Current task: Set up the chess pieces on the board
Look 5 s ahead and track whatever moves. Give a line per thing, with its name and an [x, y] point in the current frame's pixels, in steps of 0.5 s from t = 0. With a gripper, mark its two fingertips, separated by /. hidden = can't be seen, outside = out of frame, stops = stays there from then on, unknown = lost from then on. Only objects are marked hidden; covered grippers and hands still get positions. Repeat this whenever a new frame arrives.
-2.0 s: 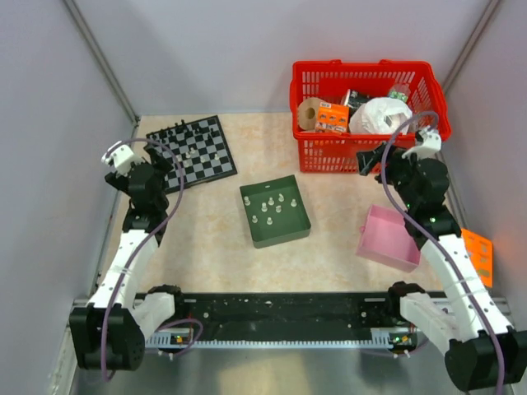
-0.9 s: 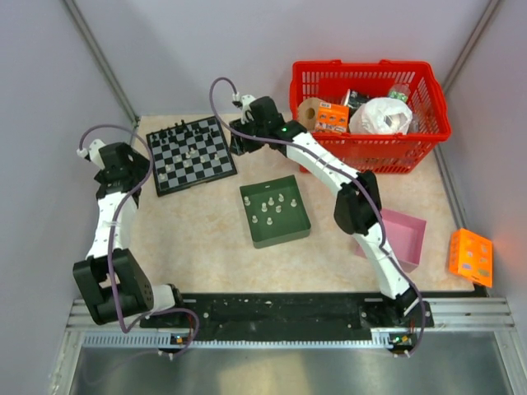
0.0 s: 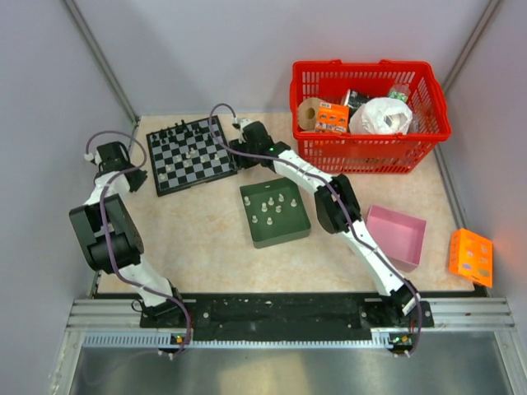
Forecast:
chessboard: [190, 155] [190, 155] [190, 155] [190, 155] [189, 155] [191, 158] [200, 163] [213, 170] [225, 181] [235, 193] [233, 202]
green tray of white pieces: [275, 211] [275, 211] [275, 211] [275, 211] [275, 211] [275, 211] [276, 213] [277, 215] [284, 229] [290, 247] [293, 252]
black chess piece: [188, 130] [188, 130] [188, 130] [188, 130] [188, 130] [189, 132] [198, 138] [211, 145] [223, 154] [234, 165] [230, 172]
black chess piece: [200, 129] [200, 129] [200, 129] [200, 130] [200, 130] [202, 132] [211, 138] [224, 145] [237, 154] [247, 166] [243, 172]
black chess piece: [212, 130] [212, 130] [212, 130] [211, 131] [211, 131] [213, 133] [223, 139] [237, 145] [250, 157] [261, 170] [257, 174]
black chess pawn: [209, 137] [209, 137] [209, 137] [209, 137] [208, 137] [211, 140] [220, 145] [233, 152] [246, 163] [257, 176] [254, 182]
black chess pawn: [198, 137] [198, 137] [198, 137] [198, 137] [198, 137] [200, 140] [209, 145] [223, 152] [235, 162] [246, 175] [242, 181]
robot's left gripper: [141, 182]/[143, 180] [148, 178]/[148, 178] [152, 180]/[153, 179] [152, 184]/[155, 179] [153, 184]/[155, 180] [155, 186]/[157, 184] [165, 192]/[166, 190] [179, 200]/[180, 199] [189, 211]/[190, 210] [198, 224]/[199, 223] [197, 240]/[202, 233]
robot's right gripper: [229, 167]/[238, 164] [228, 166]/[234, 165] [226, 167]/[233, 166] [225, 167]/[232, 166] [226, 168]/[232, 167] [229, 169]/[234, 169] [239, 174]/[244, 173] [253, 184]/[259, 183] [265, 198]/[271, 196] [276, 213]/[282, 211] [270, 215]/[281, 209]

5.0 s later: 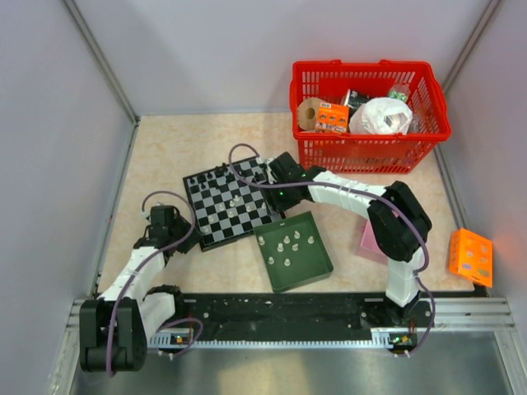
green tray of white pieces: [293, 252] [293, 252] [293, 252] [318, 247] [333, 244] stops
robot's left gripper: [197, 240]/[203, 234] [187, 241]/[196, 231] [163, 221]/[178, 205] [155, 218]/[174, 200] [152, 214]/[174, 195] [150, 211]/[171, 192] [150, 210]/[171, 191] [149, 210]/[169, 189] [150, 217]/[170, 197] stops
robot's right gripper: [268, 213]/[279, 207] [257, 202]/[267, 195] [247, 255]/[253, 250] [278, 244]/[286, 240] [295, 200]/[324, 196] [324, 215]/[348, 218] [304, 208]/[323, 207] [246, 177]/[258, 173] [237, 169]/[245, 165] [231, 173]/[238, 168] [226, 171]/[232, 167]

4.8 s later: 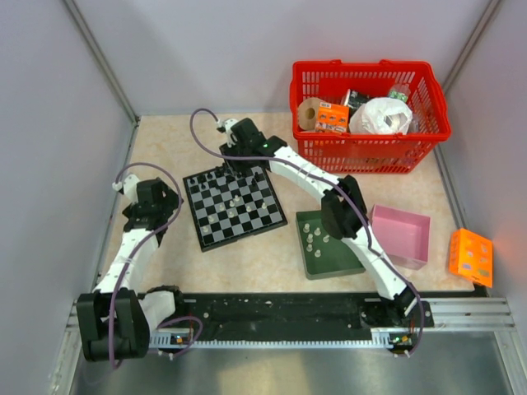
robot's right gripper: [227, 172]/[234, 168] [226, 174]/[231, 170] [226, 173]/[230, 171] [226, 174]/[230, 171] [228, 177]/[231, 174] [228, 175]/[230, 173] [228, 169]/[230, 168] [231, 164]/[232, 163] stops

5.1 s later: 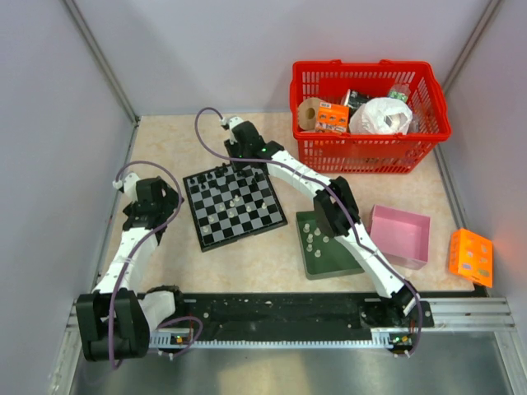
robot's right gripper: [231, 163]/[235, 161] [230, 156]/[236, 153] [239, 168]/[244, 165] [240, 169]/[245, 166] [240, 172]/[244, 170] [242, 172]/[244, 171] [243, 164]/[244, 164] [244, 163]/[246, 162] [242, 164]/[248, 161] [249, 166]/[255, 163] [252, 170]/[257, 168]

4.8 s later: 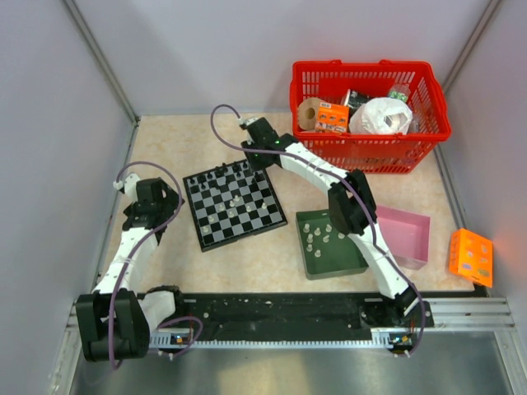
black chess piece: [257, 174] [257, 172] [256, 167] [255, 162] [255, 162] [255, 162] hidden hidden hidden [255, 162] hidden
black chess pawn: [254, 182] [254, 182] [254, 182] [254, 182] [254, 182] [254, 182] [254, 182] [254, 182] [253, 174] [257, 167] [257, 168]
robot's right gripper: [251, 168]/[257, 166] [254, 173]/[258, 171] [253, 163]/[255, 162] [254, 159]/[256, 158] [252, 159]/[255, 158] [248, 156]/[258, 152] [246, 174]/[254, 171] [249, 181]/[255, 179] [253, 176]/[253, 175] [257, 167]/[258, 166] [256, 167]/[257, 167]

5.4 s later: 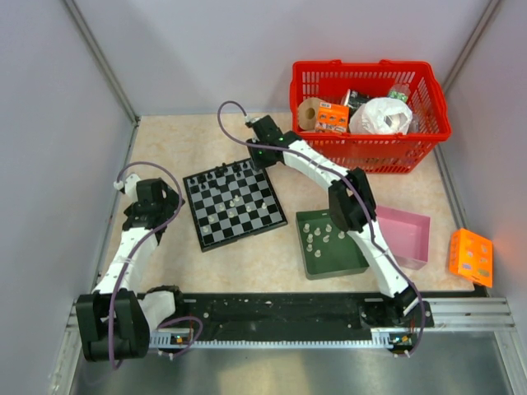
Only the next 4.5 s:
black chess pawn: [242, 181] [242, 181] [242, 181] [242, 181] [242, 181] [251, 169] stops
robot's right gripper: [253, 168]/[259, 166] [239, 173]/[245, 171] [239, 178]/[245, 176] [241, 183]/[245, 181] [243, 181]/[244, 181] [249, 167]/[250, 167] [249, 171]/[249, 171] [246, 170]/[248, 169] [243, 172]/[248, 170] [238, 168]/[243, 166]

